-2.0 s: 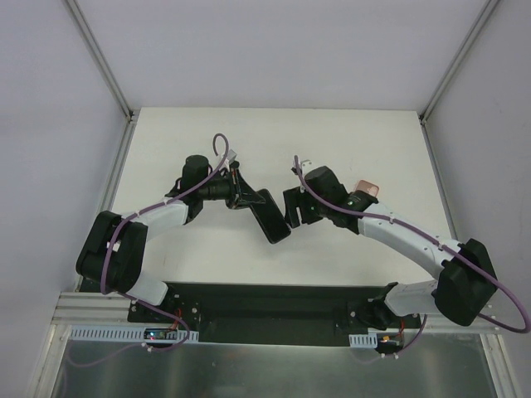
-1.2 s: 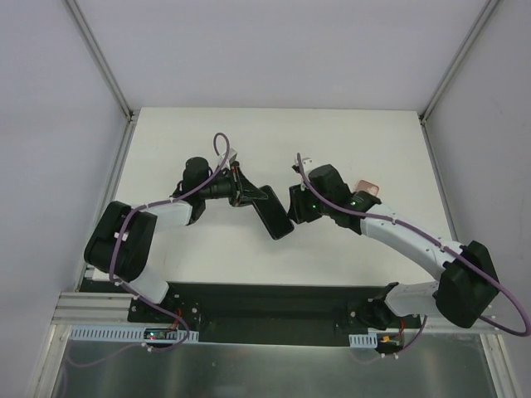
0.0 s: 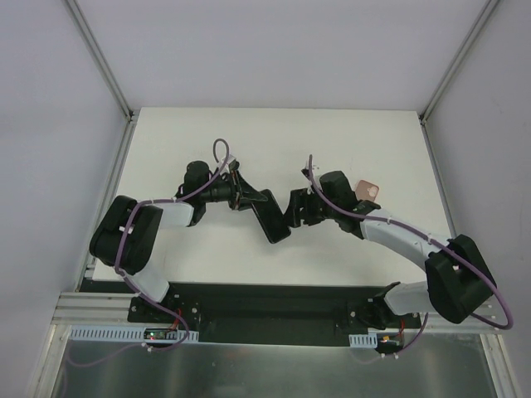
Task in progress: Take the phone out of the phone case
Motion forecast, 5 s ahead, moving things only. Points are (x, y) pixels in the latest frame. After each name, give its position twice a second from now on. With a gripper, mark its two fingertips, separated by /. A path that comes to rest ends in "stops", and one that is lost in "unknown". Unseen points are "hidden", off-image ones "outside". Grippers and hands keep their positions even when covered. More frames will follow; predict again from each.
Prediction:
black phone in clear case: (270, 216) (273, 209) (275, 210) (276, 209) (274, 203) (273, 202) (273, 202) (272, 202) (271, 203) stops
robot's left gripper: (267, 199)/(267, 197) (271, 190)/(272, 189) (272, 190)/(272, 189) (269, 196)/(268, 186) (274, 206)/(274, 197) (277, 202)/(277, 196) (276, 198)/(275, 192) (276, 195)/(276, 194) (273, 196)/(273, 195) stops
robot's right gripper: (281, 220)/(297, 216) (269, 226)/(274, 224) (272, 228)/(273, 228) (271, 226)/(272, 226) (268, 219)/(269, 220) (266, 217)/(267, 217) (267, 219)/(267, 220) (267, 218)/(267, 219) (283, 212)/(301, 207) (289, 223)/(312, 217) (285, 216)/(309, 210)

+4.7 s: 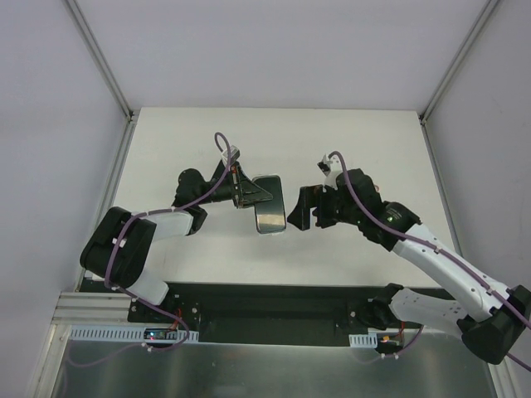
black phone in clear case: (269, 204) (267, 204) (266, 205) (264, 206) (263, 206) (261, 207) (260, 207) (258, 207) (257, 206) stops
robot's left gripper: (272, 197)/(272, 196) (272, 198)/(272, 197) (271, 196)/(271, 195) (270, 194)/(270, 193) (270, 195)/(270, 194) (270, 199)/(270, 198) (266, 200)/(266, 198) (261, 196)/(261, 193) (262, 195)/(262, 192) (262, 191)/(262, 188) (266, 189)/(265, 187)
robot's right gripper: (289, 218)/(313, 212) (285, 215)/(309, 210) (287, 210)/(303, 206) (287, 204)/(291, 203) (286, 204)/(290, 203) (281, 213)/(286, 212) (273, 216)/(278, 215) (266, 212)/(270, 213) (266, 214)/(272, 214) (265, 209)/(269, 209) (260, 206)/(264, 206)

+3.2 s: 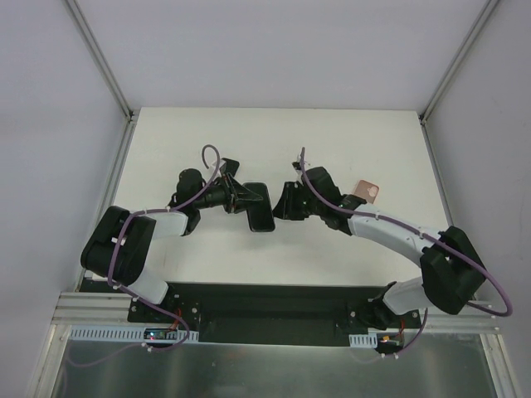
black phone in clear case: (259, 207) (258, 206) (256, 205) (255, 204) (254, 203) (253, 202) (252, 201) (250, 200) (249, 199) stops
robot's left gripper: (263, 199)/(264, 197) (261, 195)/(261, 192) (262, 195)/(262, 192) (265, 190)/(265, 187) (272, 193)/(272, 193) (263, 189)/(263, 188) (261, 186)/(262, 185) (261, 185)/(261, 184) stops
robot's right gripper: (270, 215)/(274, 215) (265, 213)/(271, 213) (266, 214)/(271, 214) (260, 207)/(263, 207) (255, 212)/(270, 211) (268, 208)/(281, 209) (253, 211)/(264, 212) (266, 209)/(271, 210) (265, 205)/(269, 205) (264, 202)/(265, 203) (263, 204)/(263, 204)

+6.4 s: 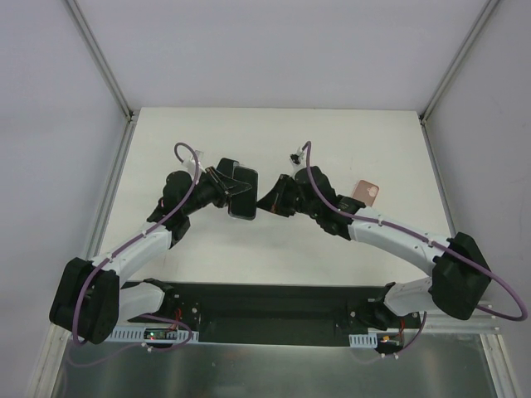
black phone in clear case: (243, 193) (245, 193) (247, 192) (249, 192) (251, 191) (253, 191) (255, 190) (256, 188) stops
robot's left gripper: (251, 186)/(252, 185) (253, 186)/(254, 185) (258, 185)/(259, 184) (258, 186)/(258, 184) (254, 184)/(255, 183) (255, 185)/(256, 184) (262, 185)/(262, 183) (264, 175)/(264, 175) (265, 177)/(265, 177) stops
robot's right gripper: (257, 204)/(257, 204) (260, 204)/(260, 204) (265, 205)/(265, 205) (264, 205)/(264, 205) (260, 204)/(260, 204) (263, 204)/(263, 204) (268, 205)/(280, 208) (281, 216)/(295, 219) (276, 207)/(291, 208) (265, 202)/(273, 203) (269, 202)/(269, 202)

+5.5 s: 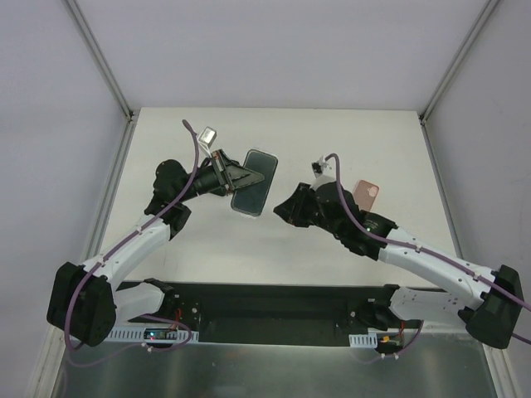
robot's right gripper: (275, 208)/(278, 209) (268, 204)/(276, 204) (263, 207)/(271, 207) (264, 207)/(272, 206) (263, 203)/(271, 203) (260, 203)/(267, 203) stops

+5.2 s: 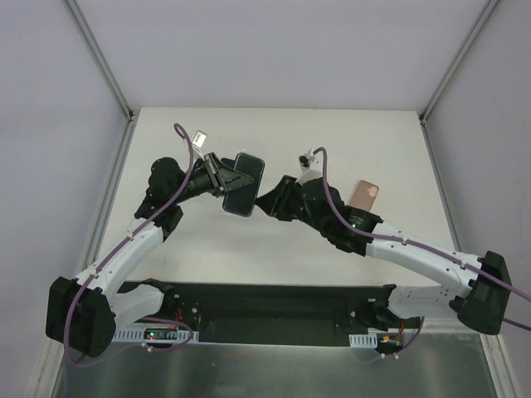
black phone in clear case: (244, 184) (241, 183) (239, 181) (238, 181) (238, 184) (237, 183) (235, 181) (232, 180) (229, 178) (228, 173) (228, 169)
robot's left gripper: (253, 178)/(253, 178) (251, 178)/(252, 177) (249, 175)/(250, 175) (247, 175)/(248, 174) (247, 177)/(248, 176) (247, 177)/(248, 177) (245, 175)/(245, 174) (241, 173)/(242, 172) (238, 171)/(239, 169) (237, 167)/(237, 165) (237, 161)/(237, 159)
robot's right gripper: (258, 200)/(263, 201) (256, 200)/(262, 201) (254, 197)/(259, 198) (253, 197)/(258, 198) (254, 198)/(258, 199) (253, 199)/(257, 199) (251, 196)/(255, 196) (246, 195)/(249, 196) (241, 193)/(244, 194) (240, 188)/(242, 189) (240, 181)/(241, 182)

